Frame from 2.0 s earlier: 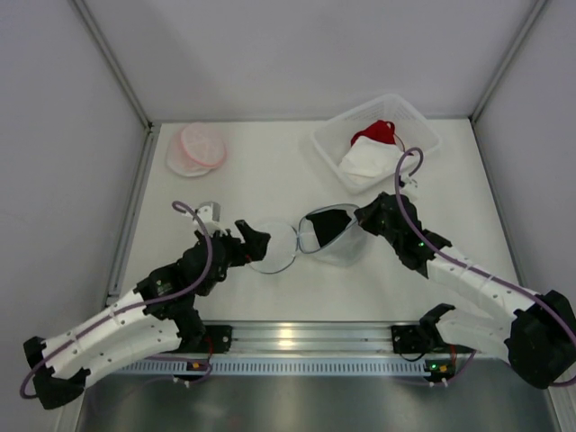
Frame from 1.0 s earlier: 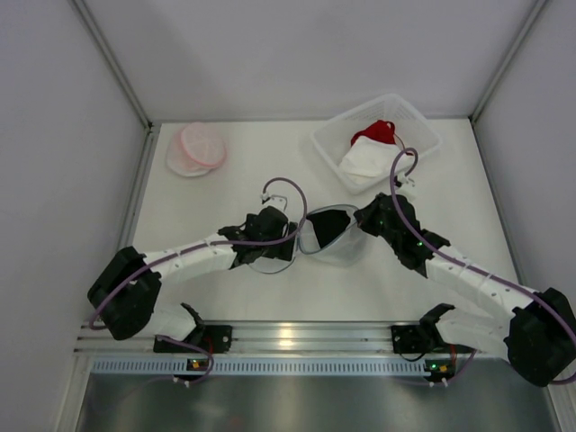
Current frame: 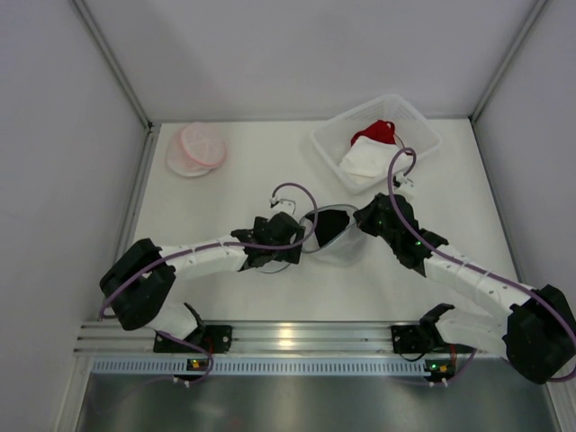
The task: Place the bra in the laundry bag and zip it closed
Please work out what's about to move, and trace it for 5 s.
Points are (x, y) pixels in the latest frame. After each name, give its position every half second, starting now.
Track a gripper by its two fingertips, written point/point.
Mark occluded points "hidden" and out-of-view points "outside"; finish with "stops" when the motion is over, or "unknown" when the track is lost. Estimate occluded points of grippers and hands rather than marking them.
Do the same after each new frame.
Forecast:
white mesh laundry bag: (314, 239) (311, 237) (308, 235) (308, 235) (308, 234) (308, 224) (306, 211) (311, 212) (310, 215) (308, 220) (306, 221)
black bra: (329, 226) (328, 223) (327, 223) (327, 223) (327, 223) (322, 221) (310, 217) (310, 219) hidden hidden (314, 220)
robot's left gripper: (268, 246)/(296, 252) (265, 245)/(293, 250) (235, 221)/(264, 215) (228, 243)/(247, 231) (244, 240)/(249, 237) (249, 176)/(249, 176) (284, 182)/(284, 182) (270, 166)/(270, 166) (295, 187)/(295, 187) (301, 189)/(333, 207) (222, 200)/(251, 192)
robot's right gripper: (356, 213)/(356, 213) (356, 213)/(356, 213) (356, 213)/(356, 213) (355, 211)/(355, 211) (355, 212)/(355, 212) (346, 213)/(346, 213) (330, 208)/(330, 208) (331, 208)/(331, 208) (331, 210)/(331, 210) (335, 214)/(335, 214) (335, 217)/(335, 217)

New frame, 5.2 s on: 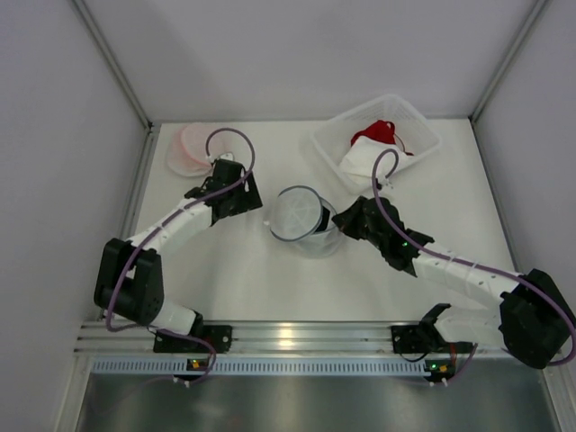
white mesh laundry bag: (306, 221) (311, 228) (314, 232) (314, 232) (315, 233) (318, 227) (315, 221) (304, 220) (293, 220) stops
robot's left gripper: (234, 209)/(259, 202) (270, 219)/(291, 216) (271, 212)/(292, 210) (272, 234)/(290, 228) (294, 236)/(304, 237) (305, 222)/(305, 222) (305, 207)/(305, 207) (289, 172)/(289, 172) (284, 200)/(284, 200) (296, 208)/(296, 208) (295, 207)/(295, 207)
robot's right gripper: (335, 217)/(335, 217) (334, 216)/(334, 216) (337, 215)/(337, 215) (336, 218)/(336, 218) (335, 218)/(335, 218) (335, 218)/(335, 218) (336, 215)/(336, 215) (319, 226)/(319, 226) (321, 227)/(330, 230) (328, 200)/(346, 203) (312, 213)/(326, 214)

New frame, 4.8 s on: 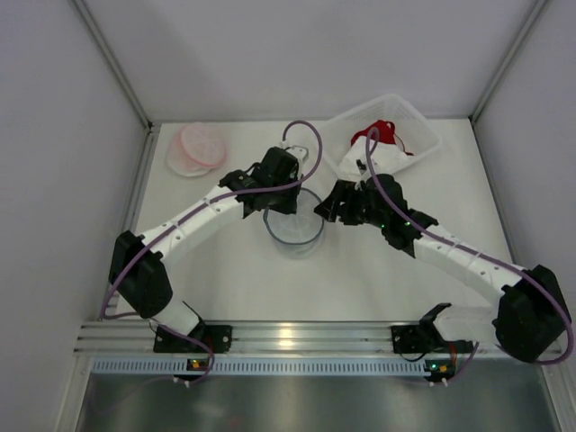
white mesh laundry bag: (294, 222) (293, 222) (293, 220) (294, 219) (295, 218) (296, 221) (297, 225) (295, 228) (296, 232) (296, 235) (294, 238)
robot's left gripper: (296, 207)/(296, 207) (295, 207)/(295, 207) (266, 196)/(298, 200) (244, 223)/(270, 214) (266, 218)/(272, 215) (267, 216)/(267, 216) (272, 214)/(272, 214) (273, 216)/(273, 216) (279, 223)/(279, 223) (280, 227)/(280, 227) (278, 227)/(278, 228)
robot's right gripper: (316, 209)/(333, 210) (310, 213)/(320, 214) (320, 217)/(320, 217) (320, 217)/(320, 217) (320, 217)/(320, 217) (314, 216)/(324, 217) (322, 187)/(340, 186) (297, 202)/(310, 199) (296, 189)/(309, 186) (294, 205)/(305, 203) (296, 215)/(307, 212)

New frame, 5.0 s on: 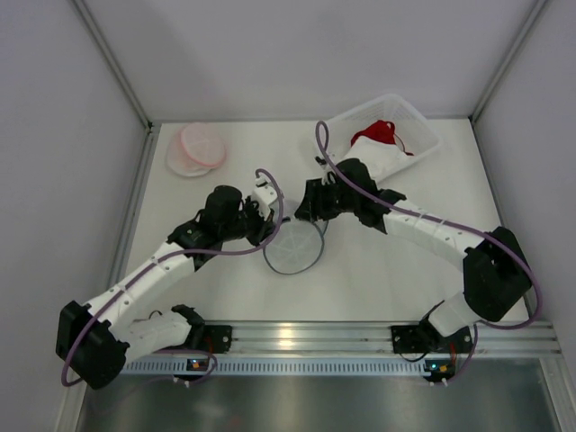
robot's left gripper: (278, 228)/(278, 228) (275, 226)/(276, 226) (274, 223)/(274, 223) (266, 217)/(267, 217) (272, 226)/(272, 226) (276, 237)/(276, 238) stops
robot's right gripper: (296, 215)/(306, 212) (297, 218)/(297, 218) (310, 203)/(310, 203) (323, 199)/(323, 199) (319, 202)/(320, 202) (307, 211)/(320, 209) (307, 221)/(322, 223) (317, 220)/(327, 229) (312, 209)/(319, 220) (312, 214)/(319, 225) (309, 213)/(314, 222)

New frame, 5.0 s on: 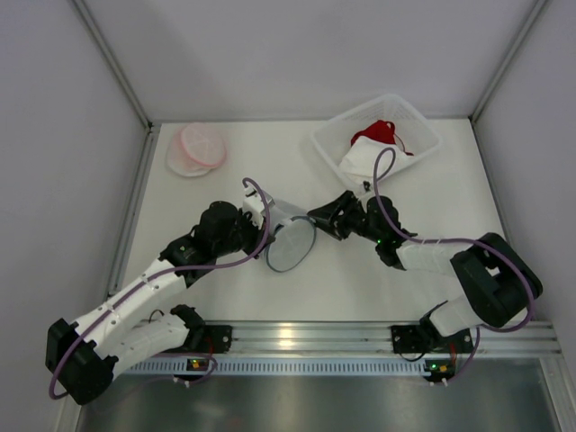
white mesh laundry bag: (289, 236) (289, 235) (288, 234) (289, 234) (293, 231) (289, 229) (285, 229) (285, 224) (288, 200) (285, 211) (277, 214)
robot's left gripper: (274, 238)/(275, 238) (274, 238)/(275, 238) (274, 238)/(275, 238) (275, 238)/(275, 238) (264, 225)/(282, 240) (275, 184)/(297, 209) (299, 180)/(310, 211) (302, 199)/(308, 220) (307, 210)/(307, 210) (289, 199)/(289, 199) (285, 208)/(285, 208)
robot's right gripper: (309, 213)/(314, 221) (311, 215)/(313, 218) (313, 216)/(314, 217) (313, 215)/(313, 215) (321, 204)/(321, 204) (319, 207)/(319, 207) (317, 206)/(317, 206) (317, 205)/(317, 205) (323, 203)/(323, 203) (335, 204)/(335, 204) (314, 198)/(323, 200)

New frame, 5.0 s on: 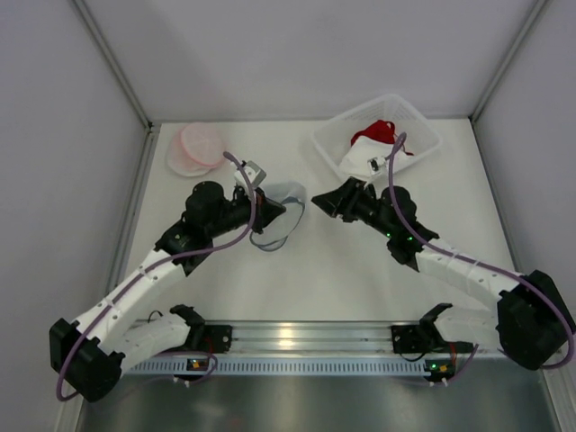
white mesh laundry bag: (277, 214) (282, 219) (284, 221) (283, 219) (283, 218) (284, 217) (285, 218) (284, 215) (310, 229) stops
robot's left gripper: (285, 208)/(285, 208) (289, 213)/(289, 213) (293, 215)/(293, 215) (291, 211)/(291, 211) (292, 212)/(292, 212) (292, 212)/(292, 212) (293, 213)/(293, 213) (287, 209)/(287, 209) (289, 178)/(306, 204) (314, 210)/(327, 233) (310, 205)/(331, 219)
robot's right gripper: (314, 198)/(323, 200) (312, 192)/(316, 201) (304, 195)/(307, 204) (306, 197)/(308, 204) (305, 204)/(308, 209) (307, 204)/(308, 206) (308, 204)/(308, 204) (316, 204)/(316, 204) (321, 205)/(321, 205) (327, 211)/(327, 211) (331, 211)/(331, 211)

